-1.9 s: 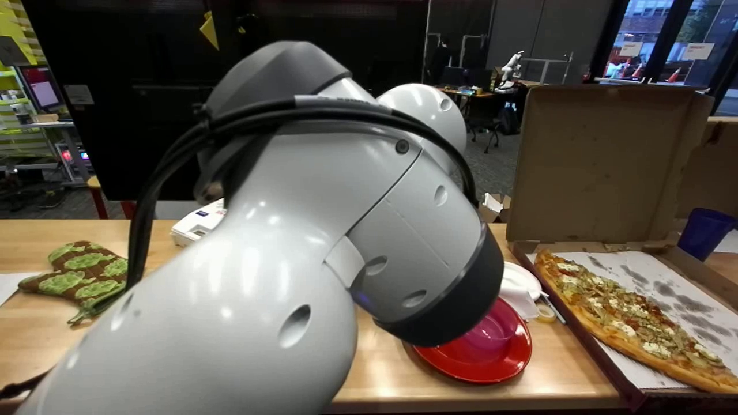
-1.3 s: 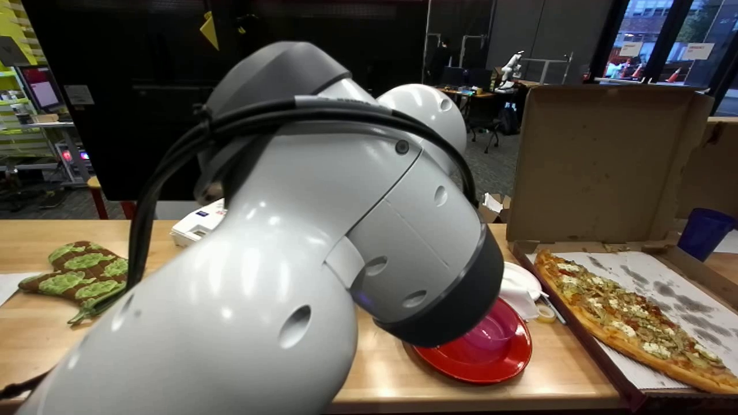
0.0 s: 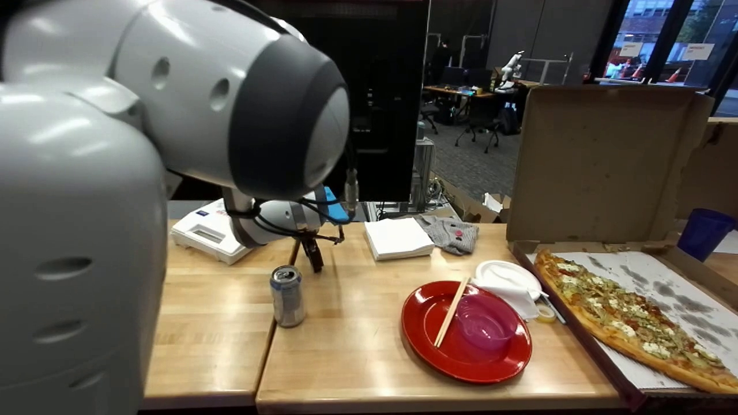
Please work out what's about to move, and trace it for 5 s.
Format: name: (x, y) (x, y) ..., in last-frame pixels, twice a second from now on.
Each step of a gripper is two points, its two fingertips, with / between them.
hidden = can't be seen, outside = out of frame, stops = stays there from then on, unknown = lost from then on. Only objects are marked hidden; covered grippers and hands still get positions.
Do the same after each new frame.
gripper: (308, 248)/(318, 269) (293, 241)/(303, 265) (284, 235)/(292, 260) (270, 244)/(281, 270) (257, 260)/(270, 285) (252, 270)/(266, 295) (253, 274)/(266, 299) (248, 289)/(261, 312) (224, 297)/(235, 320) (179, 270)/(191, 294) (181, 250)/(193, 277)

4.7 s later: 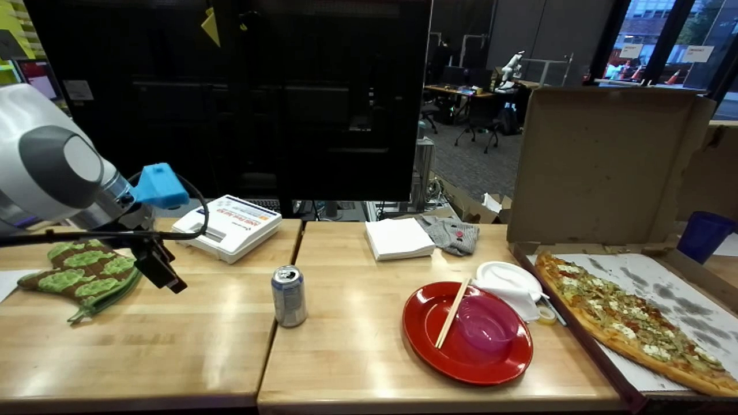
gripper: (173, 263)/(184, 289) (190, 247)/(206, 271) (180, 268)/(197, 291) (158, 282)/(176, 305) (169, 281)/(181, 294) (190, 288)/(191, 288) (214, 285)/(214, 286) (227, 287)/(227, 287) (239, 291)/(239, 292) (248, 294)/(248, 294) (253, 296)/(253, 296)

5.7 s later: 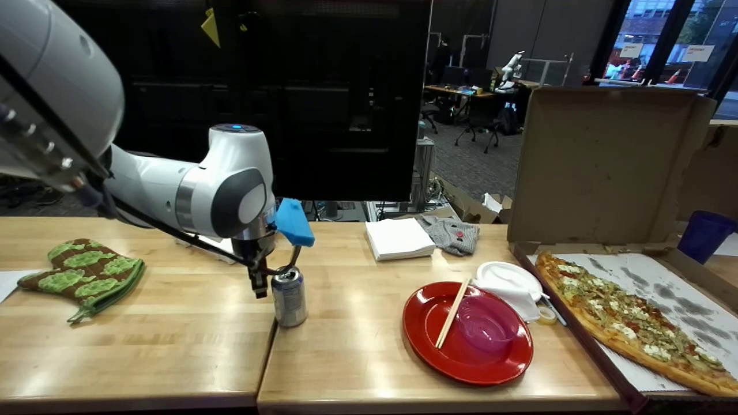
silver soda can: (288, 296) (290, 296) (291, 296) (300, 295) (308, 293) (315, 293) (323, 291) stops
gripper: (263, 296)/(263, 296) (267, 297)/(267, 297) (268, 297)/(268, 297) (277, 296)/(277, 297) (287, 296)/(287, 296) (293, 295)/(293, 295) (303, 289)/(303, 290) (304, 289)/(304, 290) (275, 282)/(275, 283) (240, 250)/(240, 250) (260, 228)/(260, 228)

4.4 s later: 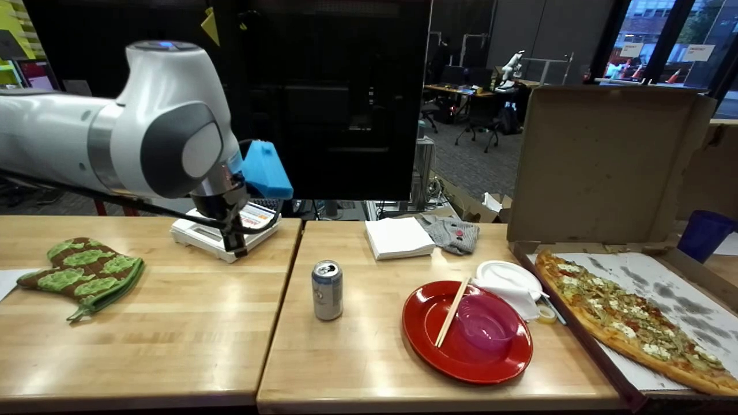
gripper: (243, 256)/(244, 256) (251, 231)/(251, 232) (298, 223)/(297, 224) (313, 246)/(313, 247) (314, 242)/(310, 255) (356, 188)/(343, 220) (431, 150)/(411, 192) (510, 160)/(493, 210) (476, 189)/(471, 232) (463, 185)/(460, 226) (453, 202)/(450, 241)

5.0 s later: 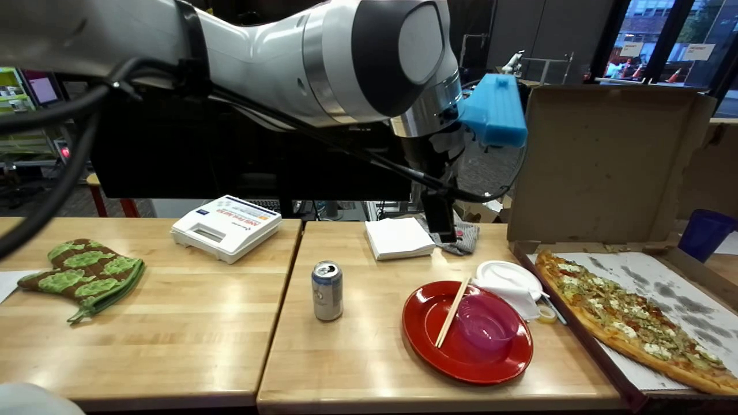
gripper: (453, 202)/(450, 241) (409, 232)/(399, 266) (398, 253)/(381, 280) (394, 268)/(384, 282) (403, 275)/(403, 275) (420, 288)/(420, 288) (425, 302)/(425, 302) (429, 298)/(429, 298) (439, 301)/(433, 305) (446, 291)/(426, 304) (443, 288)/(410, 298)

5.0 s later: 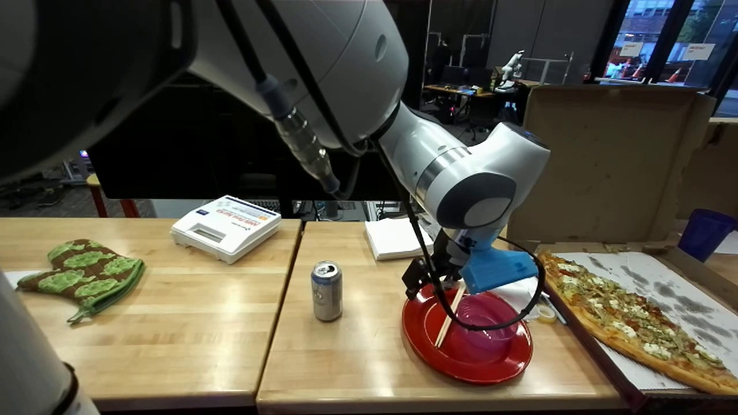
translucent pink bowl: (484, 324) (484, 324) (484, 324) (486, 324) (487, 323) (489, 321) (493, 315) (491, 303) (470, 280) (432, 266) (406, 259)
gripper: (443, 288)/(410, 298) (456, 291)/(418, 294) (465, 302)/(425, 303) (466, 312)/(428, 312) (469, 314)/(435, 315) (462, 314)/(450, 314) (464, 307)/(462, 307) (465, 299)/(463, 299) (450, 285)/(449, 286) (407, 272)/(405, 273) (379, 275)/(378, 276)

